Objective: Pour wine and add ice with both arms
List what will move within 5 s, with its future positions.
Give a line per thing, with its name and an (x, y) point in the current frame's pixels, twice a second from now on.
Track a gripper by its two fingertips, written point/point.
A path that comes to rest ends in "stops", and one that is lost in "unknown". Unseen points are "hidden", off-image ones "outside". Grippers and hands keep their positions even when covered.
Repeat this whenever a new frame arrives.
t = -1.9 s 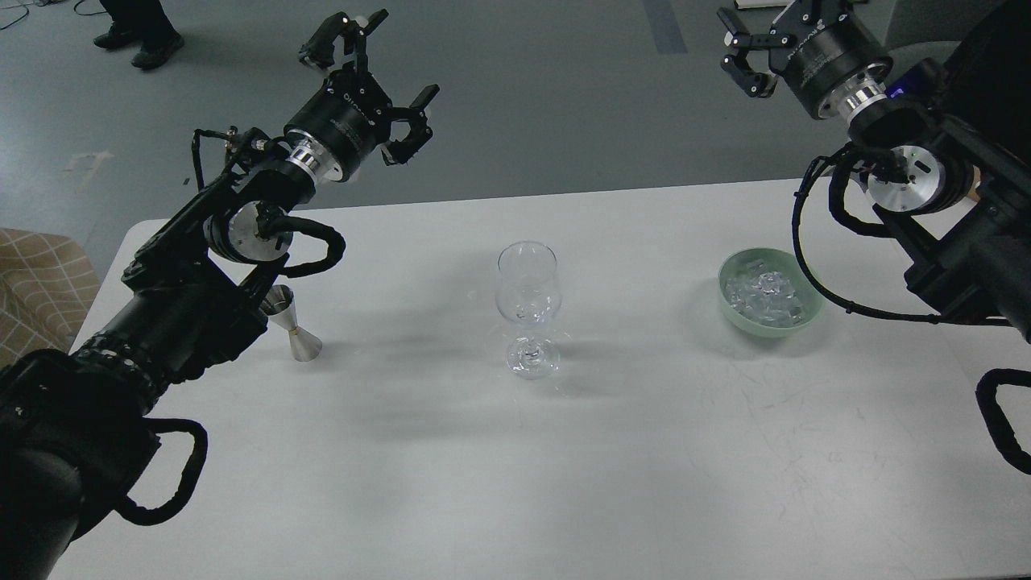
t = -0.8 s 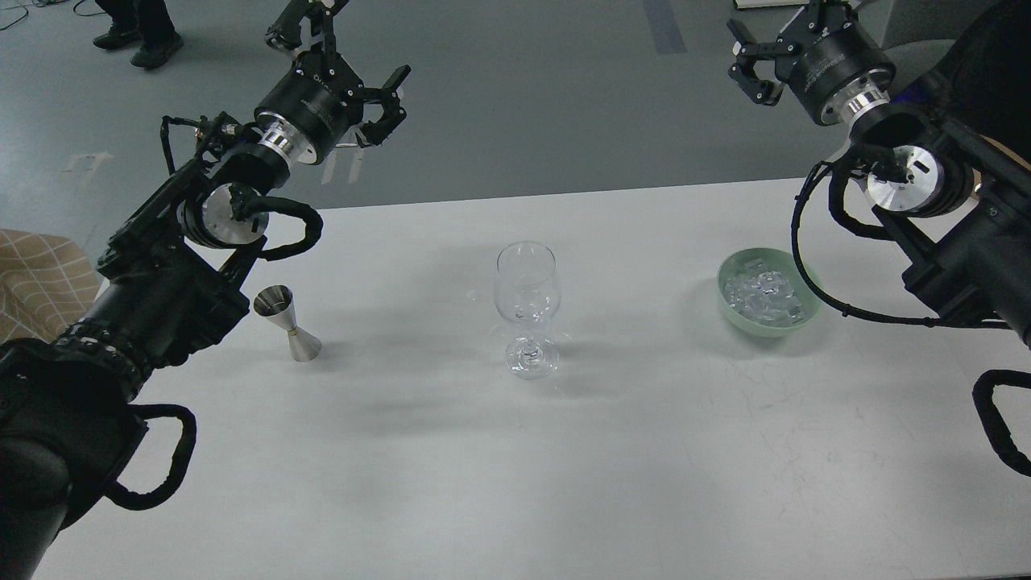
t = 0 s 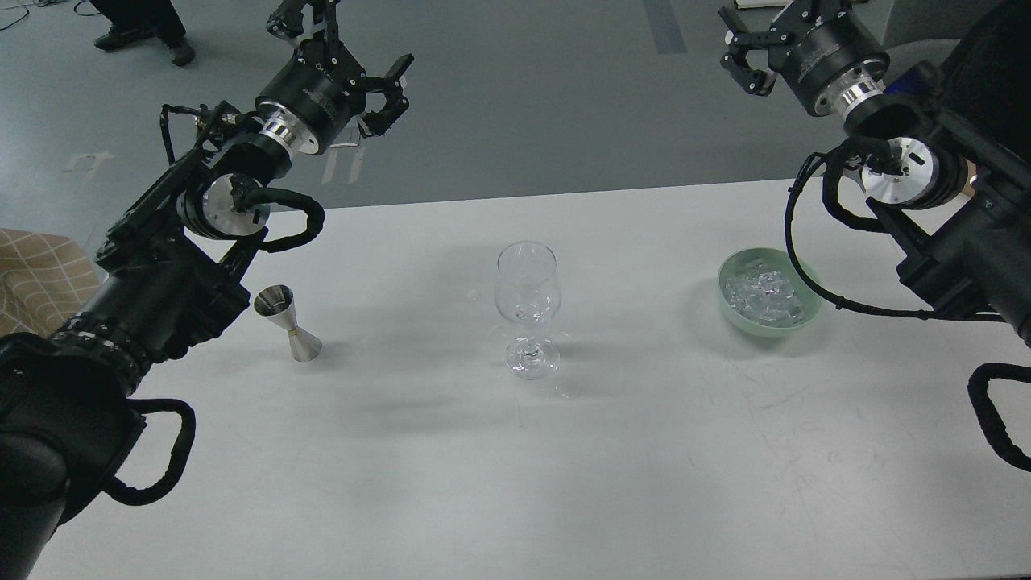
robot's left gripper: outside/(406, 53) outside/(405, 51) outside/(348, 36) (136, 60)/(223, 118) (85, 220)/(177, 259) (154, 331)/(236, 351) (203, 339)/(276, 352) (236, 339)/(304, 348) (246, 325)/(312, 333) (244, 311)/(309, 322) (266, 304)/(308, 310)
robot's right gripper: outside/(729, 13) outside/(732, 9) outside/(729, 13) outside/(729, 20) outside/(727, 25) outside/(715, 38) outside/(715, 42) outside/(715, 45) stops

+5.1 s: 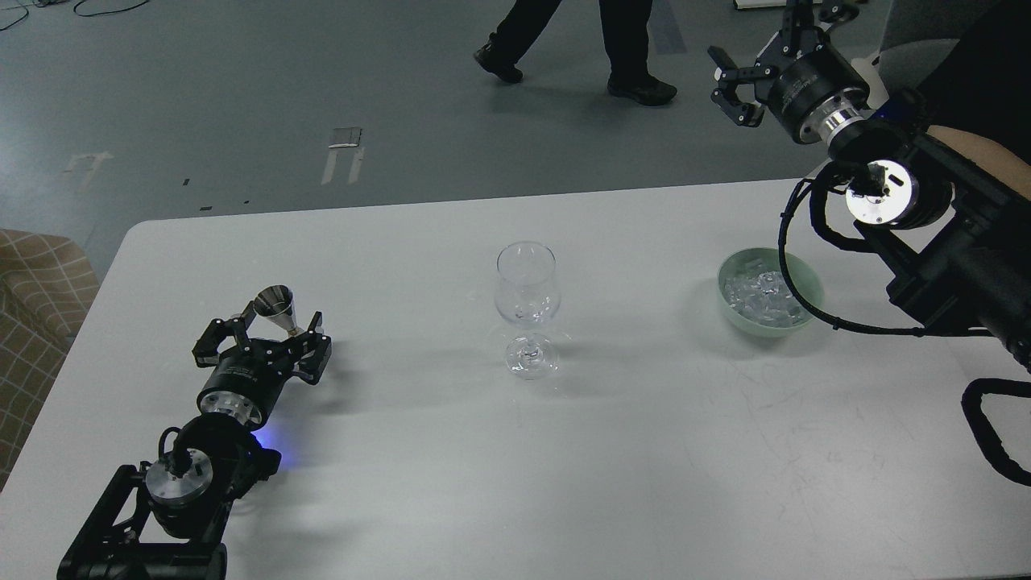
steel jigger: (288, 324) (284, 322) (286, 321) (290, 319) (295, 291) (301, 262) (313, 235) (343, 223) (379, 224) (406, 231) (416, 235)
robot's left gripper: (267, 304)/(306, 310) (266, 306)/(303, 312) (280, 300)/(309, 305) (289, 297)/(308, 300) (300, 294)/(315, 296) (309, 265)/(309, 265) (326, 221)/(326, 221) (355, 200)/(355, 200) (404, 213)/(404, 213) (421, 218)/(421, 218) (434, 221)/(434, 221)

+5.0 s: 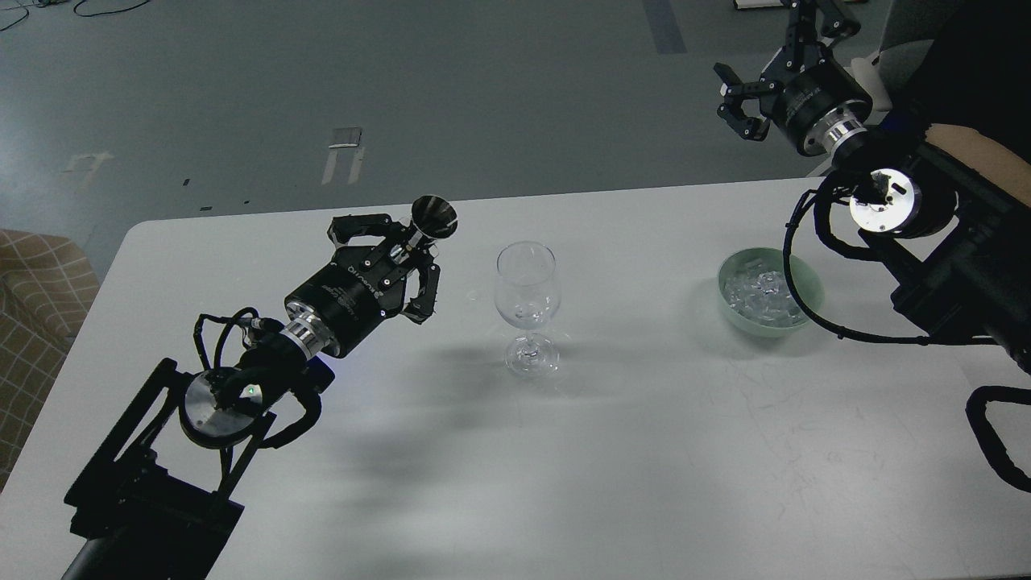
steel jigger: (417, 235) (439, 242) (444, 237) (449, 235) (450, 232) (454, 232) (453, 231) (454, 222) (454, 218) (453, 213) (456, 209)
robot's left gripper: (434, 222)/(434, 222) (457, 226)/(457, 226) (455, 222)/(455, 222) (462, 221)/(462, 221) (459, 215)/(459, 215) (463, 217)/(463, 217) (460, 214)/(460, 214) (460, 204)/(460, 204) (458, 199)/(458, 199) (456, 192)/(456, 192) (459, 185)/(459, 185)

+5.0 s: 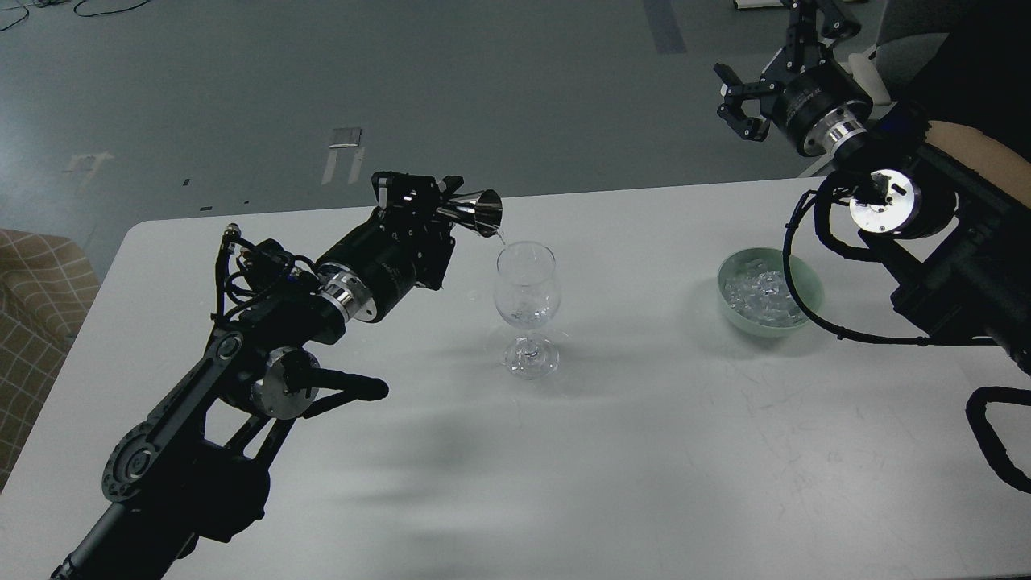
steel jigger: (456, 209) (459, 200) (467, 198) (461, 191) (450, 179) (388, 197) (335, 246) (281, 295) (273, 305) (267, 315) (267, 324)
robot's left gripper: (459, 185)/(459, 185) (460, 175)/(460, 175) (468, 167)/(468, 167) (463, 167)/(463, 167) (451, 155)/(451, 155) (355, 158)/(355, 158) (319, 233)/(319, 233) (289, 284)/(289, 284) (265, 296)/(280, 298) (258, 297)/(282, 301) (256, 298)/(283, 303)

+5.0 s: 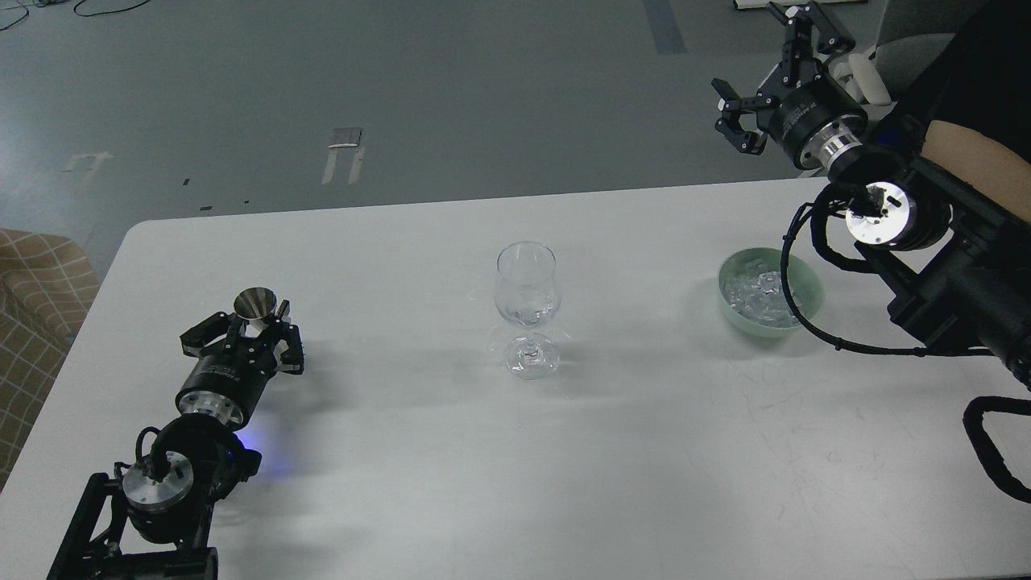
robot's left gripper: (256, 298)/(283, 303) (246, 299)/(289, 307) (226, 303)/(293, 316) (214, 323)/(283, 338) (151, 353)/(227, 368) outside/(75, 252) (132, 65)/(202, 132) (240, 63)/(282, 133) (246, 66)/(288, 135) stops
robot's right gripper: (771, 14)/(720, 83) (772, 13)/(721, 82) (774, 13)/(722, 82) (774, 13)/(723, 82) (799, 7)/(745, 77) (814, 4)/(781, 80) (825, 97)/(858, 133) (820, 230)/(879, 217) (795, 265)/(853, 253) (780, 270)/(818, 262) (764, 275)/(801, 267)

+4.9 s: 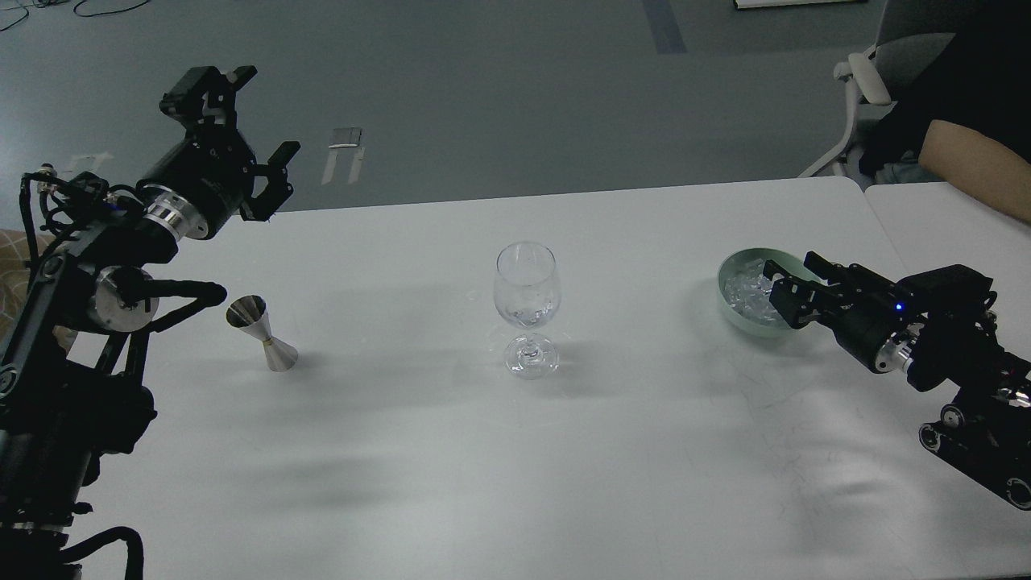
clear ice cube: (768, 284) (768, 284) (768, 284) (768, 284) (769, 283) (773, 279) (789, 213) (733, 159) (616, 186) (566, 217) (537, 236)
robot's right gripper: (766, 272)/(803, 264) (752, 276)/(789, 269) (747, 284)/(779, 276) (747, 287)/(777, 280) (752, 287)/(777, 281) (767, 286)/(768, 286) (780, 229)/(781, 229) (719, 155)/(720, 154) (609, 203)/(610, 202) (549, 239)/(549, 238) (534, 253)/(538, 247)

